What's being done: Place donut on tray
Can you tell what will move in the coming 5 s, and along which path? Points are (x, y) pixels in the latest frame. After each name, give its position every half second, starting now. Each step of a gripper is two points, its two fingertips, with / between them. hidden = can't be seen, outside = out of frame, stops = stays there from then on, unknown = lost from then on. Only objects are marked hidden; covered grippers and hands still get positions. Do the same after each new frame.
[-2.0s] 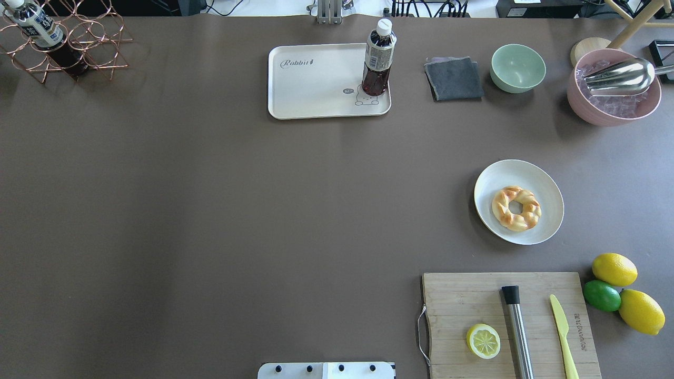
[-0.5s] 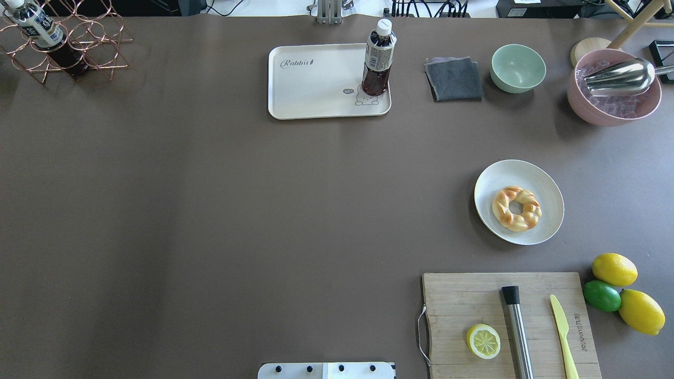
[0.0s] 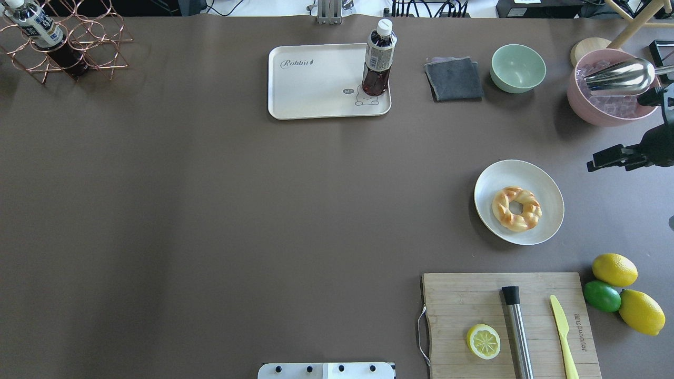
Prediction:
white plate: (519, 202) (519, 202) (515, 198) (510, 194) (498, 187) (462, 175) (403, 170) (349, 166) (334, 168) stops
braided donut: (516, 208) (516, 208) (512, 205) (507, 202) (495, 195) (459, 183) (401, 178) (348, 174) (333, 176) stops
robot's left gripper: outside outside outside outside outside outside/(9, 114) (135, 121)/(176, 114) (228, 158)/(270, 144) (246, 169)/(284, 153) (259, 181)/(287, 168) (266, 187)/(288, 176)
robot's right gripper: (587, 168)/(622, 167) (553, 183)/(587, 182) (545, 190)/(567, 190) (552, 193)/(558, 193) (542, 185)/(542, 185) (509, 176)/(510, 176) (445, 173)/(446, 173) (401, 174)/(402, 175) (386, 178)/(387, 178) stops

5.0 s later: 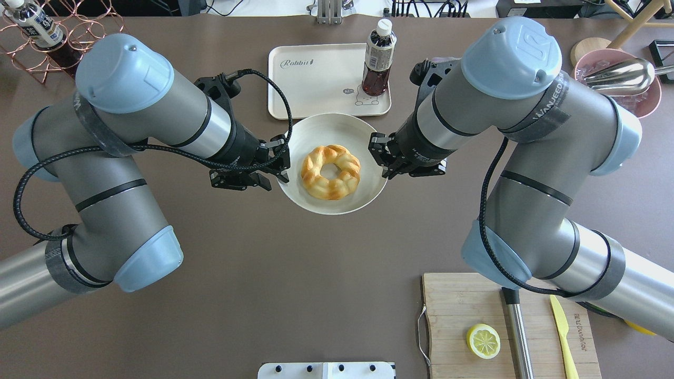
white plate: (332, 164) (332, 166) (335, 166) (330, 159) (306, 110) (301, 83) (303, 67) (310, 72) (309, 76) stops
braided donut: (331, 172) (331, 174) (334, 170) (328, 163) (305, 116) (301, 91) (304, 74) (312, 80) stops
robot's left gripper: (267, 187)/(288, 177) (279, 184)/(280, 184) (281, 185)/(282, 185) (277, 180)/(278, 179) (254, 130)/(255, 129) (261, 90)/(262, 89) (267, 81)/(267, 81) (274, 88)/(275, 88) (271, 89)/(281, 85) (240, 80)/(265, 71) (113, 77)/(145, 79)
robot's right gripper: (385, 173)/(386, 174) (385, 173)/(387, 174) (379, 171)/(391, 175) (386, 154)/(429, 171) (447, 145)/(493, 160) (539, 147)/(583, 152) (628, 168)/(673, 164) (665, 178)/outside (672, 178)/outside outside outside

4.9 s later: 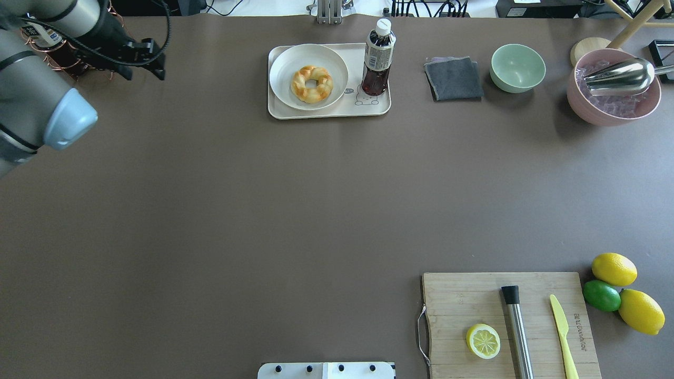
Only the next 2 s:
robot's left gripper: (139, 76)/(169, 76) outside/(30, 90) outside outside outside

